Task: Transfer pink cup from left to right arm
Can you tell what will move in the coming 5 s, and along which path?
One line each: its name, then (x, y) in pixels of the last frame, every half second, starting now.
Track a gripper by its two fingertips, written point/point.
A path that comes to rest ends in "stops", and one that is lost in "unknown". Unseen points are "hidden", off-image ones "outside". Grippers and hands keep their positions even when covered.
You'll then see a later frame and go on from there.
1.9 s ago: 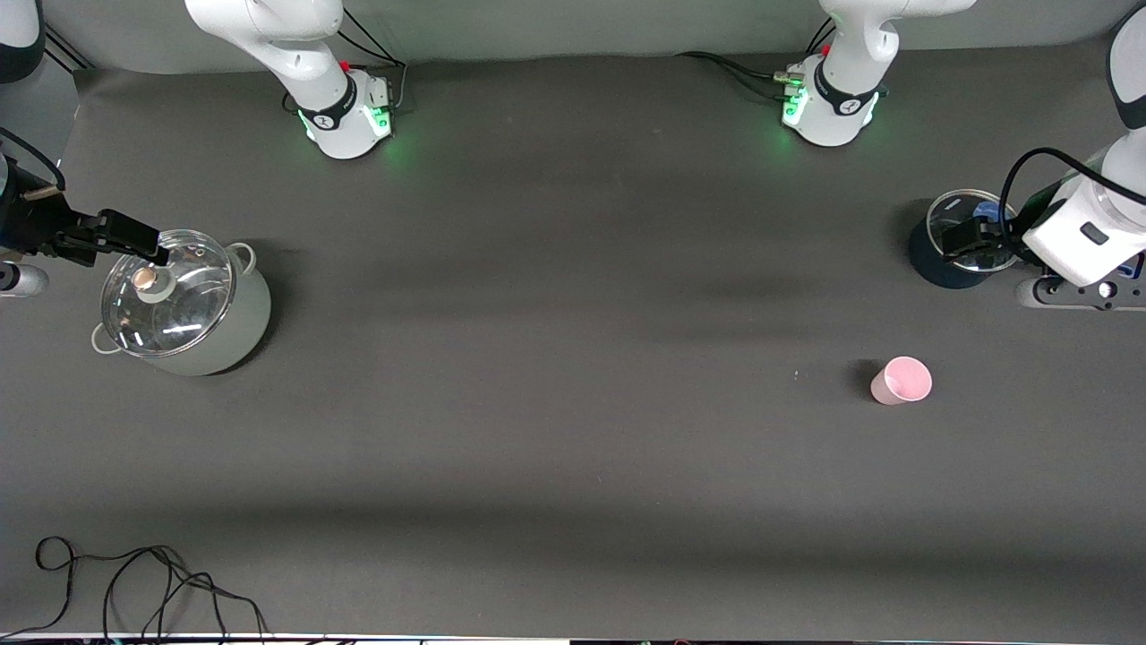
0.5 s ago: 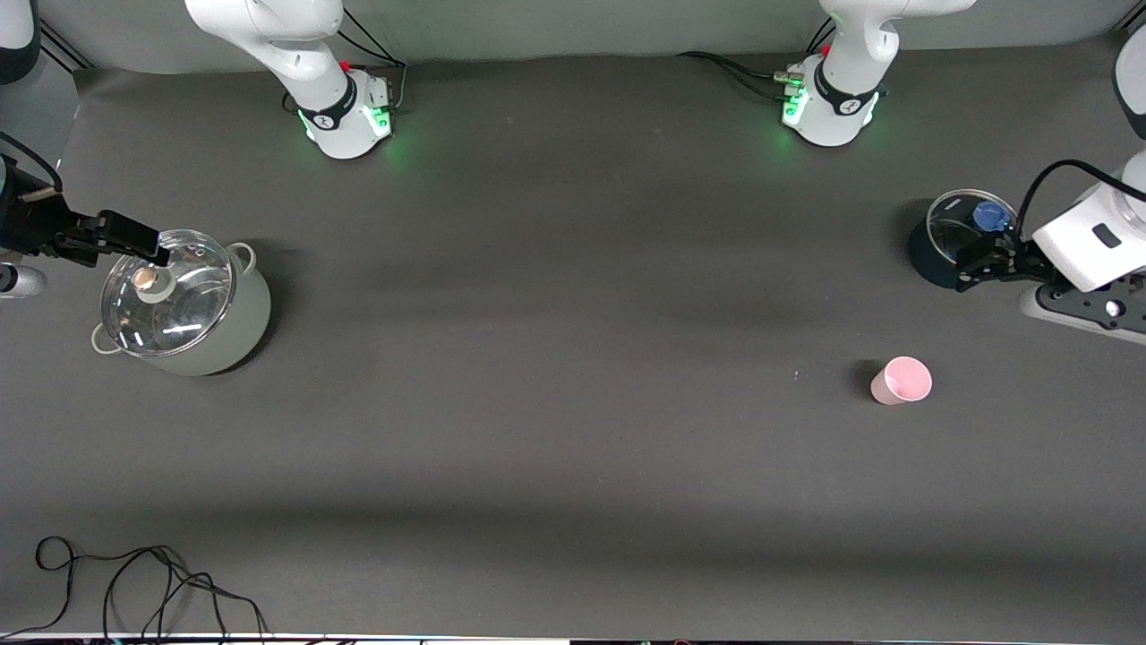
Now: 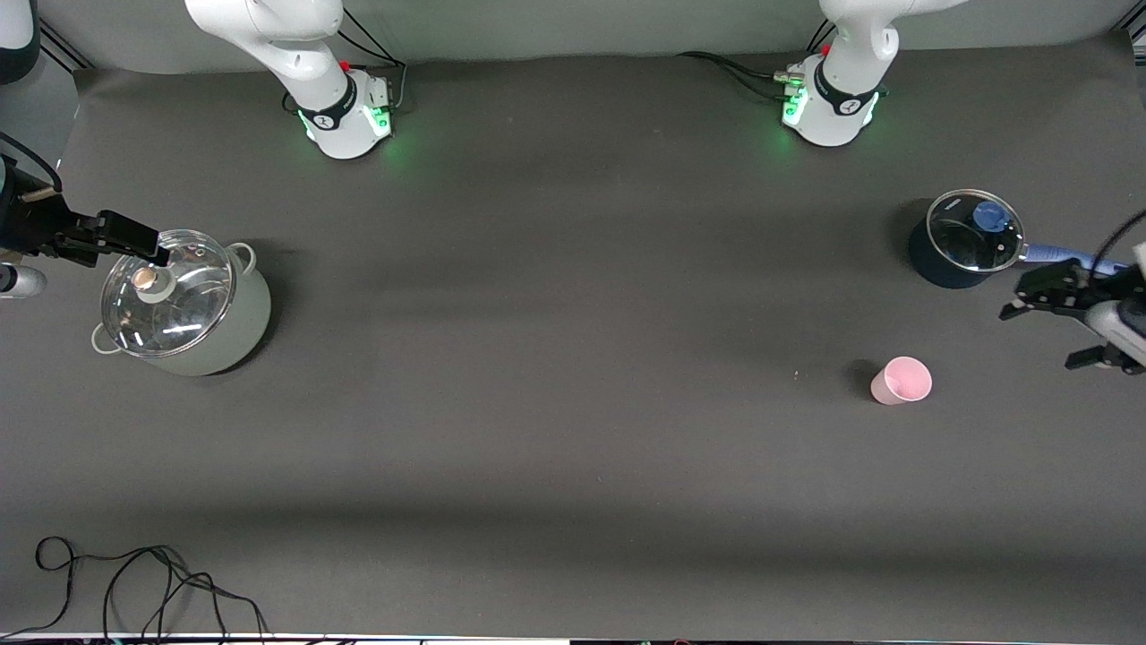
pink cup: (901, 380) (901, 380) (901, 380) (901, 380) (901, 380) (901, 380) (901, 380) (901, 380) (904, 383) (895, 402) (838, 413)
robot's left gripper: (1005, 317)/(1065, 362) (1028, 323)/(1057, 377) (1005, 333)/(1019, 388) (974, 344)/(987, 396) (939, 356)/(957, 402) (917, 357)/(935, 402) (886, 361)/(902, 407) (874, 365)/(891, 409) (875, 373)/(887, 404) (878, 391)/(890, 425) (806, 398)/(817, 435)

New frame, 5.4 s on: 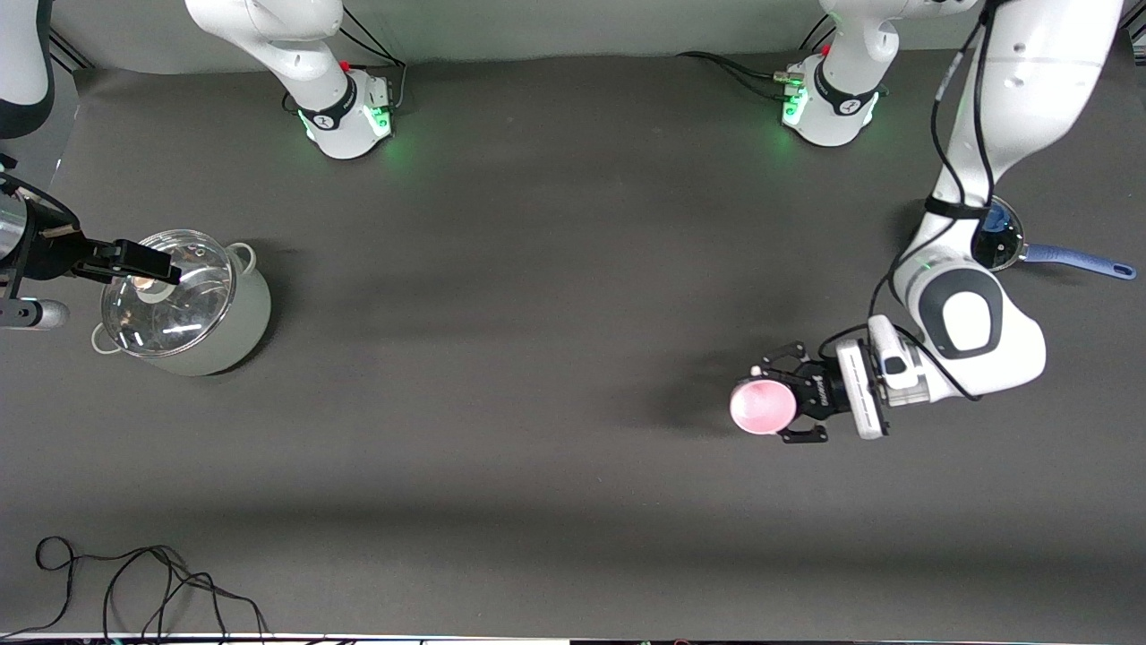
pink cup: (763, 405) (667, 355) (577, 307) (546, 287) (543, 285) (543, 285) (543, 287) (538, 284) (538, 282) (482, 278) (396, 271)
robot's left gripper: (737, 386)/(747, 426) (654, 349)/(663, 392) (562, 294)/(568, 337) (538, 281)/(544, 322) (538, 281)/(545, 323) (537, 280)/(545, 322) (539, 284)/(547, 325) (533, 278)/(541, 319) (533, 278)/(542, 321) (553, 285)/(572, 346) (655, 318)/(669, 378)
robot's right gripper: (114, 276)/(176, 277) (145, 258)/(202, 277) (272, 218)/(316, 261) (388, 202)/(417, 260) (478, 192)/(507, 248) (508, 206)/(537, 260) (514, 222)/(540, 272) (526, 251)/(532, 262) (529, 259)/(530, 261) (512, 267)/(513, 269) (376, 251)/(377, 252)

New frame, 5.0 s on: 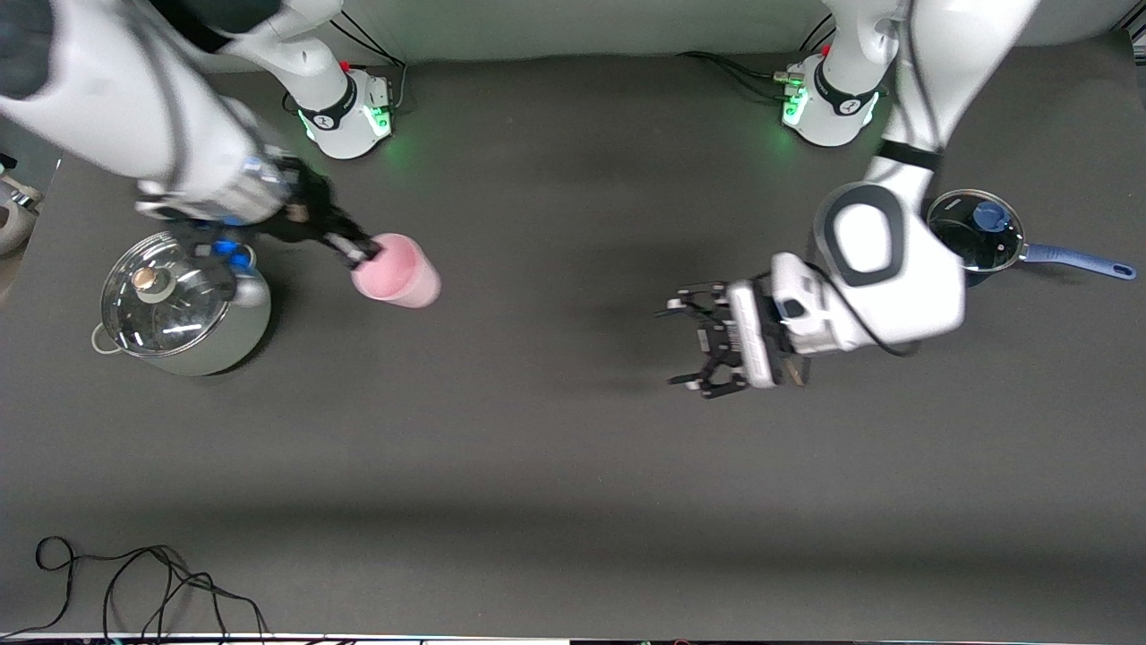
pink cup: (396, 271) (264, 260) (230, 287) (255, 327) (283, 353) (300, 363) stops
robot's left gripper: (656, 317)/(670, 378) (778, 282)/(787, 336) (860, 270)/(890, 305) (922, 262)/(976, 280) (939, 272)/(1010, 273) (936, 269)/(1008, 269) (946, 264)/(1018, 264) (941, 269)/(1012, 269) stops
robot's right gripper: (375, 251)/(376, 252) (218, 241)/(220, 242) (192, 278)/(194, 279) (231, 322)/(233, 322) (262, 349)/(263, 349) (279, 357)/(280, 357) (280, 360)/(289, 363) (244, 348)/(284, 360) (198, 324)/(245, 336) (151, 287)/(205, 298) (117, 261)/(174, 271)

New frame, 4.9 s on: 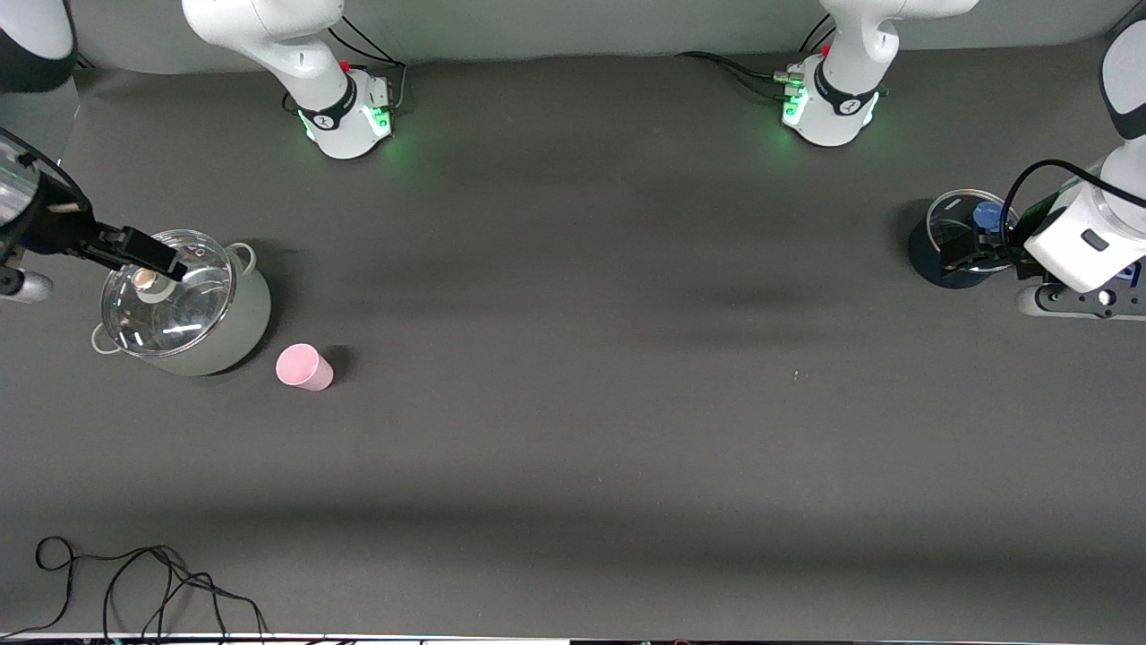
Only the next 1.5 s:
robot's right gripper: (125, 266)/(182, 276) (111, 267)/(171, 272) (97, 287)/(162, 292) (78, 281)/(143, 286)

